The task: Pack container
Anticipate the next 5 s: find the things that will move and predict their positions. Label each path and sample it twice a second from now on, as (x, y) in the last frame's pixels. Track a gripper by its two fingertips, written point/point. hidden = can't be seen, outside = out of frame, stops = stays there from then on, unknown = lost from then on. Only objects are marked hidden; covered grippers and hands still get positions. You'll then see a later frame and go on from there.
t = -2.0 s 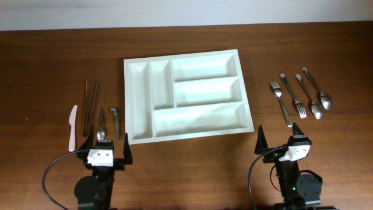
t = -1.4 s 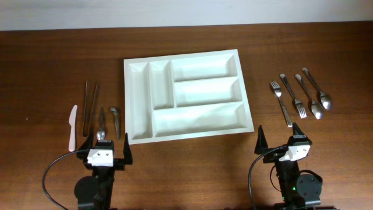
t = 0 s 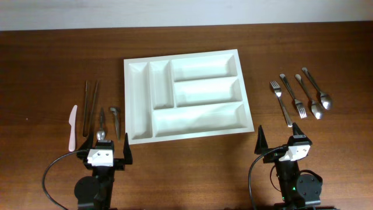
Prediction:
metal fork: (281, 103) (281, 103) (281, 103) (281, 103) (281, 103) (281, 103) (281, 103) (280, 101) (275, 91) stops
robot's right gripper: (260, 127)/(291, 124) (260, 127)/(291, 124) (260, 117)/(292, 113) (273, 73)/(303, 73) (275, 87)/(288, 85) (268, 98)/(281, 95) (271, 94)/(284, 90) (274, 95)/(278, 94) (276, 93)/(276, 93) (264, 85)/(288, 80) (263, 77)/(287, 70)

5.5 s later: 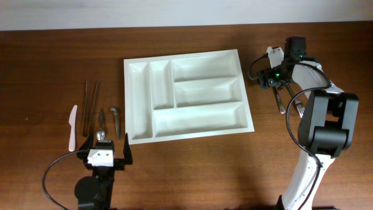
metal fork: (275, 91) (275, 91) (274, 92) (273, 89) (258, 70) (229, 69) (215, 77) (213, 86) (212, 93) stops
robot's right gripper: (259, 81)/(280, 75) (260, 79)/(273, 75) (264, 78)/(268, 77) (266, 76)/(270, 75) (253, 54)/(258, 52) (210, 60)/(213, 56) (195, 79)/(196, 74) (197, 87)/(197, 83) (196, 97)/(197, 86) (200, 82)/(209, 66) (262, 75)/(279, 68)

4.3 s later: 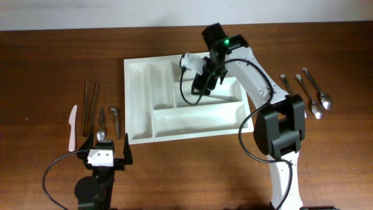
robot's right gripper: (193, 93)/(199, 76) (244, 72)/(259, 62) (275, 92)/(289, 87) (281, 101)/(294, 98) (281, 104)/(295, 100) (288, 105)/(297, 102) (290, 104)/(293, 104) (281, 107)/(298, 104) (279, 113)/(301, 110) (284, 114)/(297, 112) (286, 112)/(294, 111)

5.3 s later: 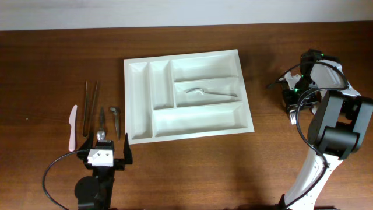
metal fork: (290, 102) (280, 81) (235, 53) (195, 73) (201, 87) (209, 99) (212, 103) stops
robot's right gripper: (287, 111)/(292, 111) (283, 90)/(288, 89) (235, 62)/(239, 59) (201, 80)/(203, 75) (210, 94)/(211, 90) (217, 104)/(225, 84) (232, 53)/(254, 37) (298, 60)/(319, 55) (311, 89)/(331, 88) (312, 98)/(332, 97) (314, 97)/(328, 96)

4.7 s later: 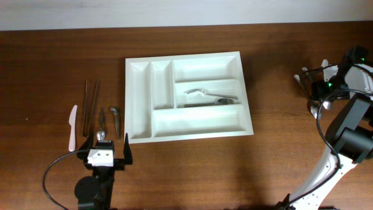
round metal spoon: (318, 91) (317, 91) (317, 91) (318, 90) (319, 63) (266, 65) (222, 67) (212, 70) (208, 61) (205, 57) (206, 74)
robot's right gripper: (313, 98)/(331, 97) (315, 96)/(327, 95) (319, 93)/(323, 93) (319, 91)/(319, 91) (318, 63)/(318, 63) (263, 55)/(263, 55) (222, 70)/(222, 69) (214, 72)/(214, 71) (211, 64)/(211, 64) (208, 58)/(208, 58) (208, 74)/(212, 61)

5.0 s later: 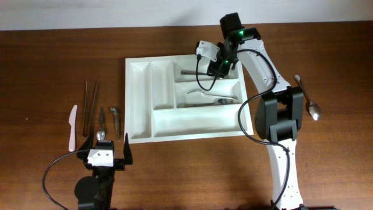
oval metal spoon: (308, 100) (308, 100) (308, 100) (308, 100) (302, 87) (265, 55) (226, 51) (207, 67) (202, 73) stops
robot's right gripper: (208, 74)/(212, 61) (267, 64)/(279, 56) (303, 86)/(314, 84) (302, 98)/(309, 97) (302, 95)/(302, 95) (264, 43)/(264, 43) (209, 55)/(209, 55) (207, 66)/(207, 59) (226, 49)/(245, 34) (275, 46)/(300, 40) (275, 46)/(300, 41)

